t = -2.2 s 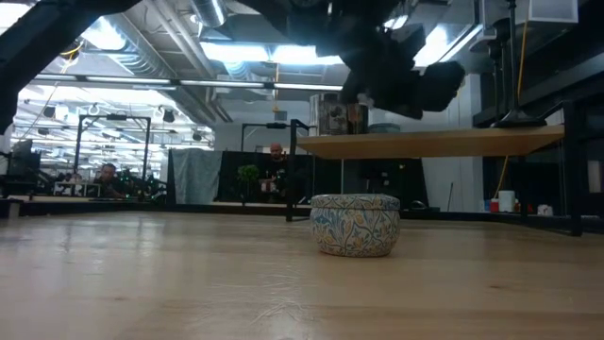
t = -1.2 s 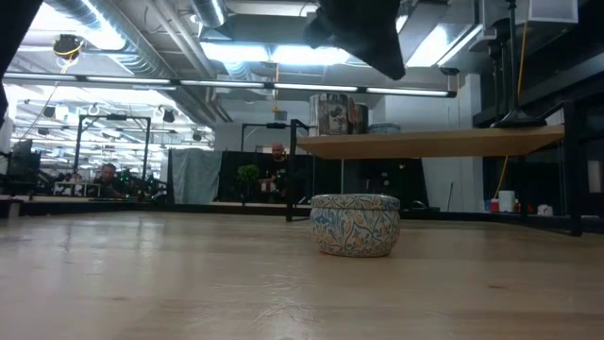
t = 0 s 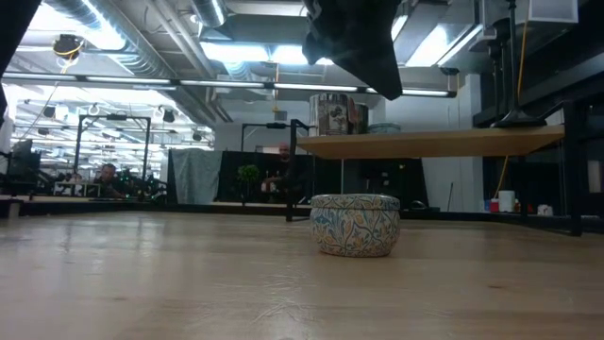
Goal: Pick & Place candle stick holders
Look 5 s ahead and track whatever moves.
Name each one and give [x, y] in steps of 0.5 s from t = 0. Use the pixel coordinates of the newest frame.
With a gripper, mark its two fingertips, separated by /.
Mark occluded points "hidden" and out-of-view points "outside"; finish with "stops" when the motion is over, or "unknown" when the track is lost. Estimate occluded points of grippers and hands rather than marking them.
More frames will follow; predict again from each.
robot's left gripper: [396, 97]/[397, 97] [397, 97]/[397, 97] [398, 97]/[399, 97] [399, 97]/[399, 97] [400, 97]/[404, 95] [358, 136]/[383, 133] [337, 164]/[378, 164] [348, 166]/[391, 161] [346, 168]/[391, 162] [337, 189]/[384, 186] [329, 222]/[376, 224]

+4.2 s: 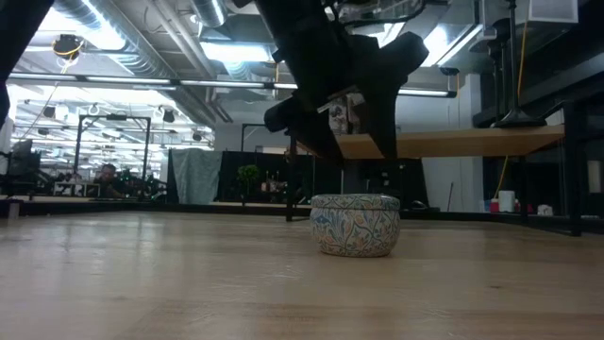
red patterned candle tin: hidden [339, 199] [333, 215] [330, 216] [330, 215] [332, 199] [333, 187] hidden [391, 219] stops
robot's left gripper: [345, 169]/[392, 161] [331, 211]/[379, 212] [330, 223]/[376, 224] [324, 228]/[364, 231] [323, 224]/[362, 229] [347, 204]/[385, 205] [324, 199]/[360, 202] [358, 220]/[400, 222] [379, 217]/[426, 217] [379, 218]/[433, 210] [367, 217]/[414, 218]

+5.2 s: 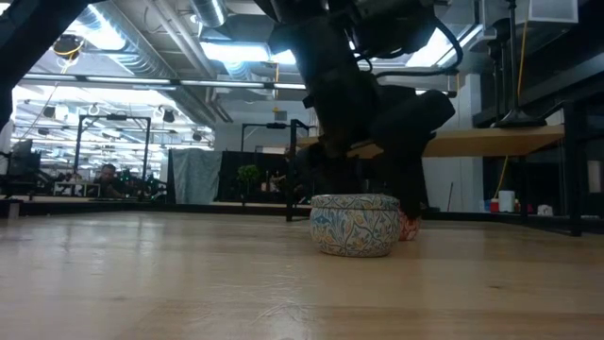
red patterned candle tin: [393, 220] [394, 219] [414, 195] [429, 150] [431, 102] [426, 115] [424, 123] [427, 123] [427, 123] [421, 125] [412, 128]
robot's left gripper: [367, 217]/[413, 218] [372, 216]/[409, 217] [387, 209]/[425, 206] [432, 136]/[470, 121] [420, 103]/[449, 90] [406, 109]/[433, 98] [412, 119]/[440, 110] [410, 119]/[442, 110] [440, 87]/[469, 83] [448, 118]/[452, 118] [430, 122]/[430, 122]

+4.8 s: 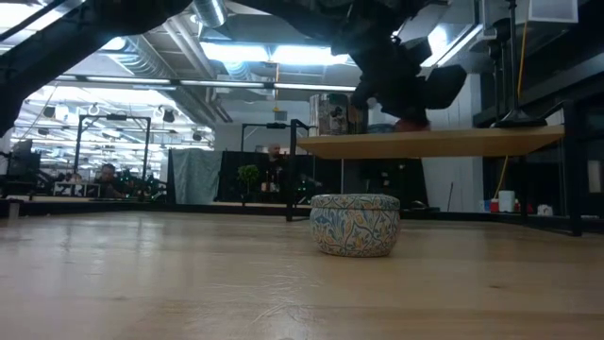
robot's left gripper: [425, 123]/[426, 123] [449, 96]/[450, 96] [456, 60]/[456, 60] [460, 41]/[460, 41] [437, 62]/[438, 61] [435, 80]/[447, 67] [435, 99]/[453, 84] [435, 96]/[456, 78] [426, 98]/[465, 72] [416, 149]/[481, 136] [417, 152]/[479, 140]

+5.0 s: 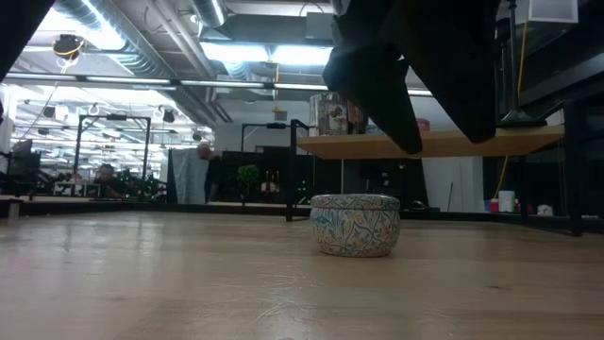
multicolored floral candle tin: [355, 225] [355, 225] [355, 225] [355, 225] [355, 225] [359, 225] [377, 223] [406, 172] [438, 109] [426, 89] [401, 100]
robot's left gripper: [417, 152]/[479, 140] [411, 155]/[471, 143] [345, 169]/[368, 177] [346, 183]/[369, 190] [334, 234]/[350, 260] [335, 236]/[349, 257] [344, 234]/[362, 253] [412, 175]/[440, 182] [425, 123]/[451, 125] [415, 101]/[439, 103] [392, 107]/[416, 108]

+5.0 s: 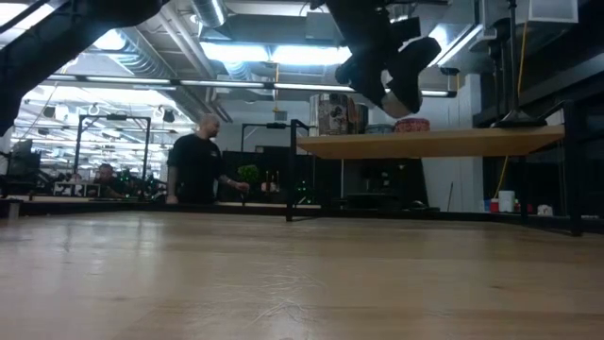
multicolored floral candle tin: [401, 100] [395, 101] [393, 101] [393, 101] [390, 104] [387, 110] [384, 114] [381, 119] [378, 124] stops
robot's left gripper: [392, 107]/[416, 108] [385, 110]/[408, 113] [384, 110]/[404, 115] [383, 108]/[402, 116] [380, 111]/[398, 119] [378, 116]/[396, 122] [377, 116]/[396, 123] [373, 113]/[394, 123] [376, 99]/[396, 114] [381, 91]/[394, 105] [373, 94]/[379, 98]

